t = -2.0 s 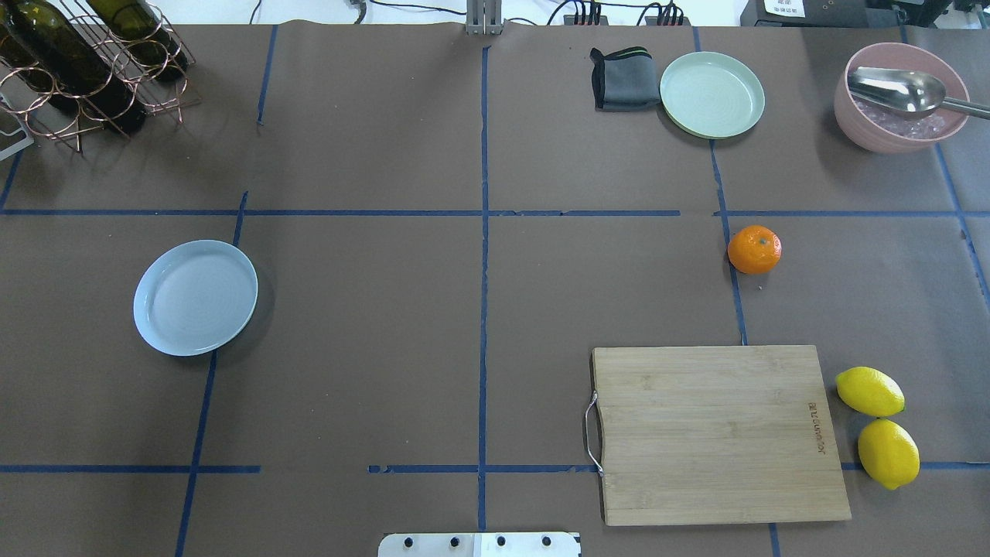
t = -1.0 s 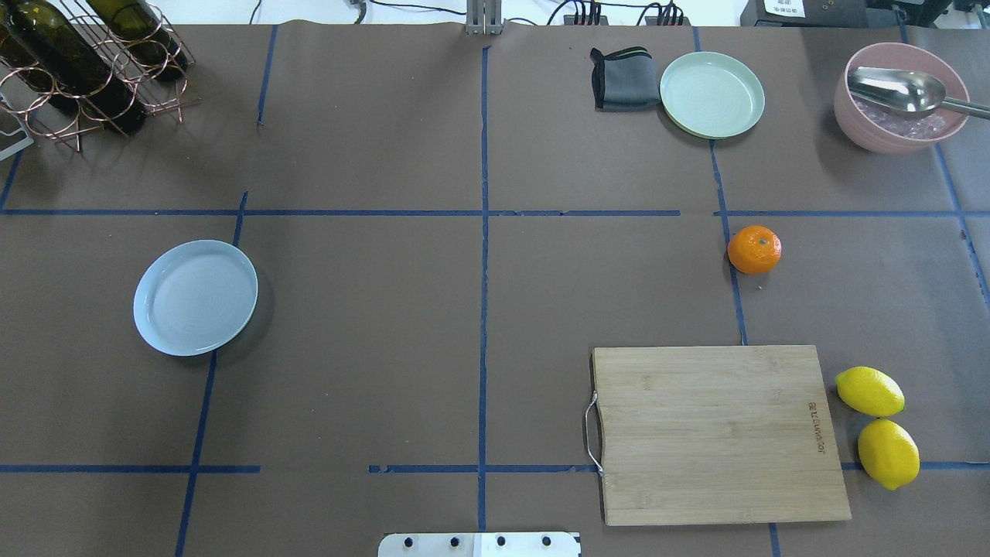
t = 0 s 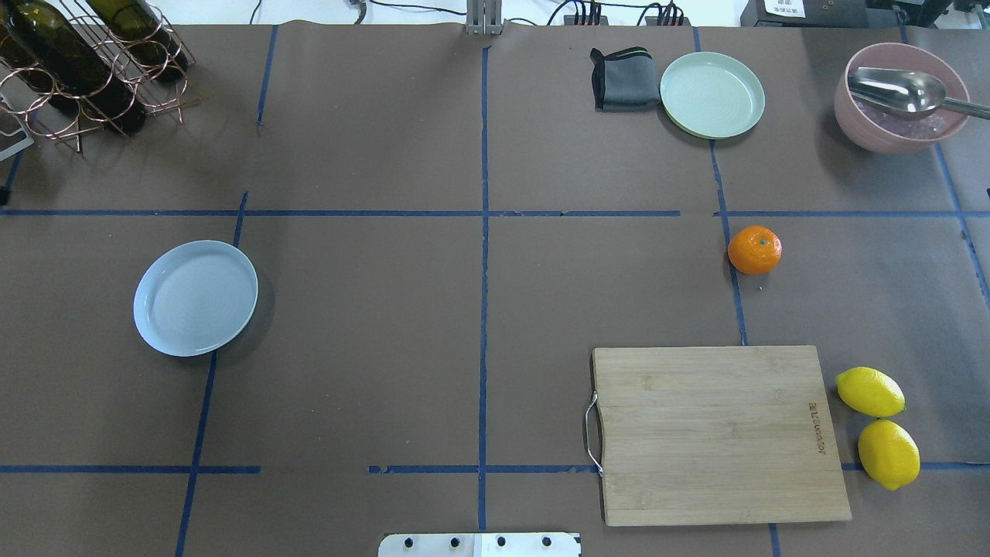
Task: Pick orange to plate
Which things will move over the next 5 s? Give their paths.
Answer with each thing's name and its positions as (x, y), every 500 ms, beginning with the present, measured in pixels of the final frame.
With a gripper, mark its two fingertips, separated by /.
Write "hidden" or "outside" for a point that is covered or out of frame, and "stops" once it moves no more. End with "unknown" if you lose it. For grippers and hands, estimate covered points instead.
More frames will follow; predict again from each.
light blue plate: (195, 297) (195, 297) (195, 297) (195, 297) (195, 297) (231, 273) (327, 218) (407, 204) (477, 257) (481, 266) (483, 269)
robot's left gripper: outside (75, 232)/(120, 247) (115, 273)/(146, 274) (130, 284)/(153, 285) (143, 288)/(148, 288) (168, 271)/(170, 272) (275, 210)/(276, 210) (392, 231)/(393, 231) (425, 270)/(426, 269) (416, 279)/(436, 275) (311, 242)/(370, 246)
robot's right gripper: outside (969, 206)/outside (973, 211)/outside (976, 213)/outside (977, 215)/outside (977, 215)/outside (977, 215)/outside (979, 217)/outside (982, 222)/outside (984, 221)/outside (951, 214)/outside

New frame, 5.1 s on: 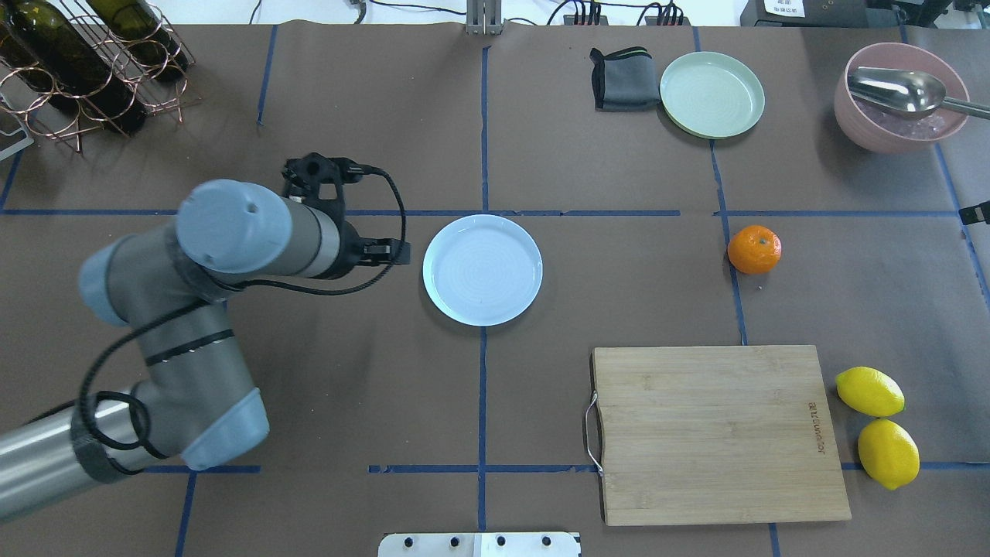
orange: (753, 249) (753, 249) (753, 249) (753, 249) (753, 249) (755, 249) (731, 246) (677, 239) (623, 232) (538, 238) (479, 252)
robot's left gripper: (280, 228)/(339, 236) (44, 150)/(102, 176) outside outside stops
robot's right gripper: (941, 212)/(988, 194) (895, 216)/(940, 196) (850, 208)/(898, 188) (775, 231)/(829, 212) (733, 240)/(786, 222) (731, 247)/(783, 229) (727, 257)/(779, 239) (714, 255)/(758, 239) (605, 232)/(651, 224) (477, 239)/(524, 237) (459, 253)/(504, 252)

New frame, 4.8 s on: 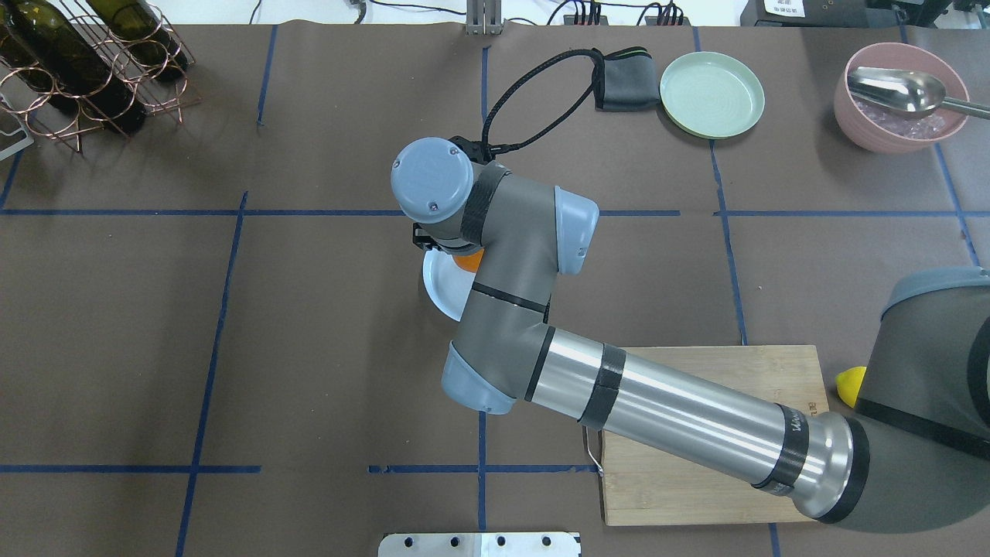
robot's right gripper: (455, 248)/(500, 247) (464, 259)/(508, 258) (457, 251)/(512, 249) (532, 174)/(592, 167) (792, 123)/(852, 101) (985, 162)/outside outside outside stops

